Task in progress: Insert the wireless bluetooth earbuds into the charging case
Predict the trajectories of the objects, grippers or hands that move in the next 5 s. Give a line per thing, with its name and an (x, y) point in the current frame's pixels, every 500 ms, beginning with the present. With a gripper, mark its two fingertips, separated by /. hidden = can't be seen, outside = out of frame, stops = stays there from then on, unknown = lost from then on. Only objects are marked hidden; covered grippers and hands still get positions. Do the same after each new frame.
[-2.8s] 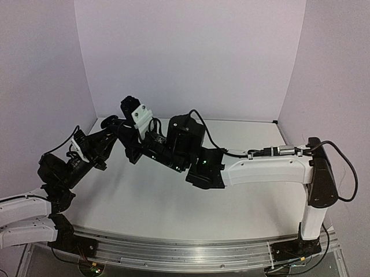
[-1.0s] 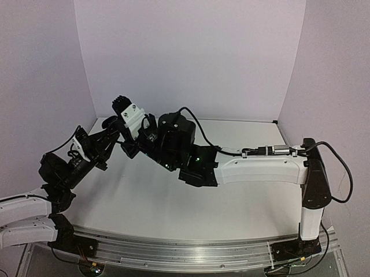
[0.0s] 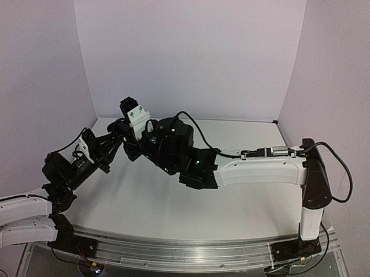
robot's right gripper: (119, 126)/(122, 124) (120, 132)/(122, 130) (115, 106)/(118, 105) (115, 115)/(117, 113) (116, 118)/(118, 116) (116, 121)/(118, 118) (116, 125)/(118, 122) (117, 125)/(120, 121) (116, 122)/(119, 118) stops

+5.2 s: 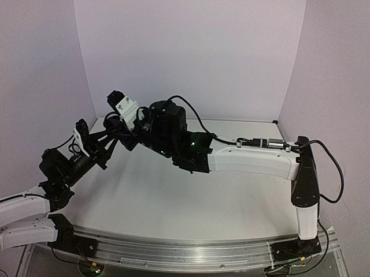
black charging case: (113, 125) (112, 124) (110, 121) (112, 121) (112, 121) (113, 122) (114, 122) (114, 122) (114, 122) (112, 120) (109, 115)
black earbud: (191, 170) (191, 170) (191, 170) (191, 170) (191, 170) (191, 170) (191, 170) (191, 170) (190, 170) (170, 144) (125, 94)
robot's left gripper: (114, 130)/(118, 133) (114, 130)/(118, 133) (112, 126)/(116, 129) (112, 127)/(116, 130) (113, 126)/(117, 129) (114, 127)/(118, 131) (115, 128)/(118, 131) (115, 128)/(118, 131) (115, 128)/(118, 131) (113, 126)/(117, 129) (110, 120)/(114, 123)
robot's right gripper: (112, 120)/(118, 114) (110, 121)/(118, 113) (101, 116)/(116, 103) (139, 80)/(155, 81) (169, 138)/(189, 139) (182, 163)/(193, 163) (186, 170)/(195, 169) (189, 170)/(194, 169) (190, 169)/(192, 169) (174, 142)/(176, 142) (120, 77)/(122, 76)

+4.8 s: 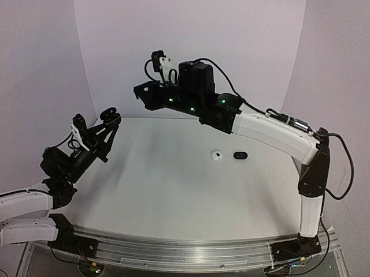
black earbud: (136, 95) (112, 96) (101, 109) (103, 115) (105, 117) (105, 117) (109, 119) (110, 120) (109, 120) hidden hidden
robot's right gripper: (137, 90)/(140, 90) (110, 93)/(112, 92) (99, 103)/(101, 101) (102, 113)/(104, 112) (104, 112)/(106, 111) (102, 114)/(104, 113) (108, 118)/(110, 117) (109, 120)/(113, 118) (107, 119)/(113, 115) (105, 119)/(112, 115) (103, 116)/(112, 111)

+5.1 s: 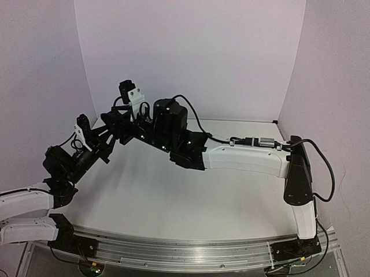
black charging case: (112, 120) (113, 121) (122, 131) (127, 132) (130, 126) (134, 123) (134, 119) (134, 118) (134, 117) (161, 120) (175, 132)
robot's left gripper: (114, 124)/(118, 127) (115, 125)/(119, 127) (124, 136)/(128, 142) (123, 136)/(127, 142) (131, 132)/(132, 134) (135, 123)/(134, 123) (136, 124)/(134, 124) (136, 123)/(134, 124) (136, 122)/(135, 123) (131, 126)/(136, 127) (127, 133)/(137, 134)
robot's right gripper: (103, 115)/(113, 110) (99, 108)/(111, 100) (109, 111)/(123, 107) (125, 135)/(139, 129) (140, 114)/(153, 110) (136, 118)/(143, 114) (137, 115)/(140, 113) (136, 116)/(139, 115) (137, 115)/(138, 114) (162, 118)/(163, 119) (195, 140)/(196, 141)

